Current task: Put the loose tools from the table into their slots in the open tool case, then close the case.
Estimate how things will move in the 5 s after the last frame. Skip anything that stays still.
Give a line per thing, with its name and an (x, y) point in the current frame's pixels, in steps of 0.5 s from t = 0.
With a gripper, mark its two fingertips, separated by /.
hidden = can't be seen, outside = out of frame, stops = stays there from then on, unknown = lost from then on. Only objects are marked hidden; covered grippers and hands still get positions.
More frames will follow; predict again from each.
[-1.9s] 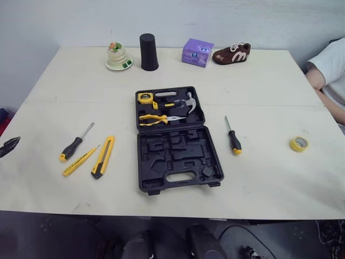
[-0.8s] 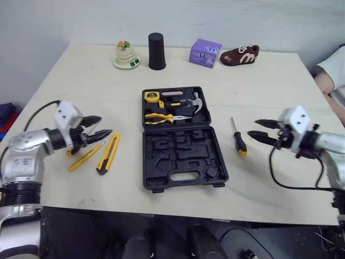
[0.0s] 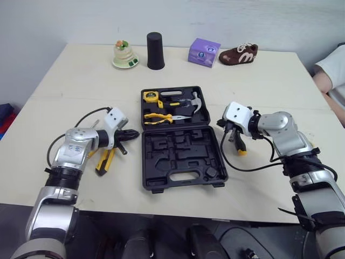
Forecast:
black plastic tool case: (181, 137) (182, 137) (190, 154) (188, 163) (185, 162) (182, 162) (180, 162) (178, 162) (182, 162) (183, 162) (185, 162)
left gripper: (140, 134)/(138, 132) (148, 134)/(147, 132) (152, 148)/(152, 145) (151, 153)/(151, 150) (141, 150)/(140, 146) (93, 151)/(86, 146) (44, 153)/(32, 146) (29, 156)/(6, 147) (63, 165)/(41, 157) (82, 152)/(60, 146) (83, 144)/(71, 139)
right gripper: (216, 124)/(218, 121) (210, 126)/(211, 123) (222, 145)/(222, 142) (223, 155)/(223, 152) (229, 157)/(231, 153) (268, 160)/(275, 150) (306, 163)/(319, 147) (303, 157)/(319, 137) (246, 155)/(255, 126) (225, 156)/(232, 122) (219, 158)/(225, 123)

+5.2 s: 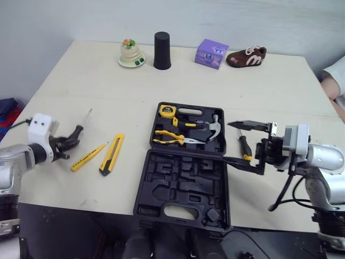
black and yellow screwdriver: (76, 133) (170, 138) (175, 150) (178, 160) (177, 159) (176, 159) (176, 158) (175, 159) stops
left gripper: (80, 141)/(72, 138) (157, 151)/(158, 138) (163, 157)/(164, 148) (168, 163)/(169, 155) (172, 161)/(173, 156) (176, 160)/(176, 156) (179, 159)/(179, 156) (178, 158)/(178, 155) (117, 158)/(105, 155) (55, 159)/(31, 155) (57, 163)/(34, 154)
right gripper: (220, 159)/(227, 124) (245, 171)/(251, 142) (247, 177)/(253, 149) (248, 182)/(254, 153) (246, 180)/(254, 152) (245, 178)/(253, 150) (244, 176)/(252, 149) (244, 178)/(253, 151) (283, 186)/(291, 161) (323, 194)/(330, 171) (317, 189)/(326, 169)

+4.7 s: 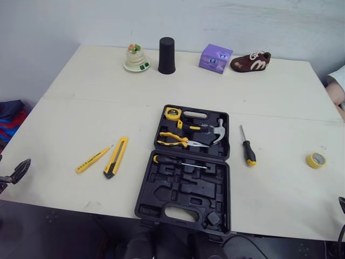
black plastic tool case: (188, 166) (187, 165) (185, 163) (183, 162) (182, 161) (182, 161) (184, 162) (184, 162) (183, 162) (181, 161) (180, 160)
black and yellow screwdriver: (177, 162) (175, 161) (174, 160) (173, 159) (171, 159) (171, 159) (172, 159) (173, 160) (172, 159) stops
black and yellow screwdriver: (247, 148) (246, 146) (245, 145) (243, 143) (240, 141) (239, 141) (240, 141) (251, 128) (231, 142) (212, 156) (193, 169)
yellow voltage tester pen: (94, 159) (92, 159) (90, 158) (88, 158) (86, 159) (86, 159) (87, 158) (87, 157) (86, 157) stops
yellow utility knife: (116, 158) (114, 157) (113, 156) (111, 156) (110, 156) (109, 156) (111, 156) (111, 155) (109, 155) stops
left gripper: (31, 159)/(2, 155) (75, 167)/(55, 154) (119, 174)/(107, 152) (155, 181)/(149, 151) (155, 182)/(149, 152) (154, 183)/(148, 153) (152, 184)/(148, 154) (146, 169)/(141, 139) (140, 176)/(135, 146) (134, 183)/(130, 153) (128, 189)/(124, 160)
right gripper: (339, 197)/(344, 175) (303, 184)/(314, 166) (268, 170)/(283, 156) (241, 159)/(257, 148) (241, 156)/(253, 147) (232, 152)/(250, 139) (237, 149)/(246, 141) (252, 140)/(257, 131) (231, 151)/(235, 142) (210, 162)/(212, 154) (189, 173)/(190, 166)

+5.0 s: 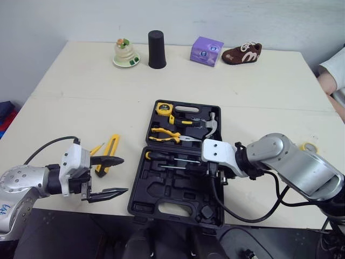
yellow voltage tester pen: (84, 158) (84, 158) (85, 158) (86, 159) (87, 159) (86, 160) (85, 161) (81, 164) (84, 161) (86, 160) (92, 160)
left gripper: (128, 189)/(124, 160) (130, 189)/(126, 160) (132, 188)/(128, 160) (133, 188)/(130, 160) (126, 185)/(120, 158) (84, 169)/(67, 151) (42, 152)/(15, 145) (19, 155)/(0, 148) (53, 163)/(35, 153) (83, 169)/(66, 156) (97, 167)/(85, 154)
right gripper: (189, 173)/(190, 166) (185, 169)/(186, 164) (182, 166)/(183, 162) (182, 169)/(184, 165) (183, 172)/(185, 168) outside outside (332, 178)/(344, 159) (267, 176)/(276, 149) (214, 173)/(219, 139) (212, 168)/(219, 135)

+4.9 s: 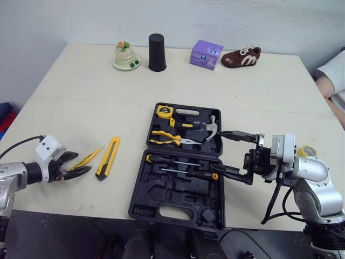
yellow voltage tester pen: (85, 161) (117, 159) (148, 158) (161, 166) (167, 175) (167, 175) (165, 176) (166, 176) (166, 176) (163, 176) (162, 177)
left gripper: (92, 167)/(79, 154) (117, 166)/(113, 153) (143, 164)/(146, 152) (156, 172)/(157, 162) (164, 180)/(161, 173) (165, 179)/(163, 170) (168, 176)/(174, 161) (164, 173)/(168, 170) (167, 178)/(169, 174) (165, 179)/(167, 175) (129, 165)/(120, 157)
right gripper: (210, 167)/(217, 133) (221, 172)/(227, 140) (231, 178)/(237, 147) (230, 180)/(236, 149) (227, 181)/(232, 151) (224, 181)/(230, 151) (222, 181)/(228, 151) (220, 181)/(227, 151) (222, 181)/(228, 151) (223, 180)/(230, 151) (258, 169)/(272, 145)

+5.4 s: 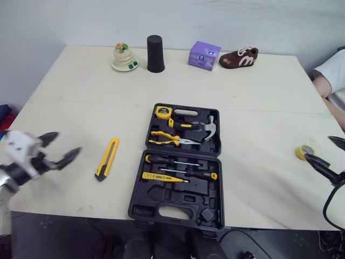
yellow utility knife: (107, 159) (105, 160) (103, 161) (105, 160) (107, 159) (110, 158) (134, 169) (164, 184) (176, 192) stops
left gripper: (81, 148)/(59, 133) (80, 152)/(55, 140) (78, 157)/(52, 147) (90, 159)/(68, 148) (105, 160)/(88, 147) (117, 161)/(105, 151) (136, 174)/(130, 166) (161, 191)/(162, 178) (171, 200)/(174, 185) (171, 203)/(173, 188) (170, 203)/(176, 180)
right gripper: (304, 154)/(328, 137) (285, 150)/(306, 130) (266, 145)/(285, 124) (250, 149)/(264, 126) (233, 156)/(244, 129) (220, 161)/(227, 132) (229, 171)/(236, 141) (239, 184)/(246, 153) (244, 191)/(250, 159) (245, 193)/(252, 161) (241, 189)/(248, 158)

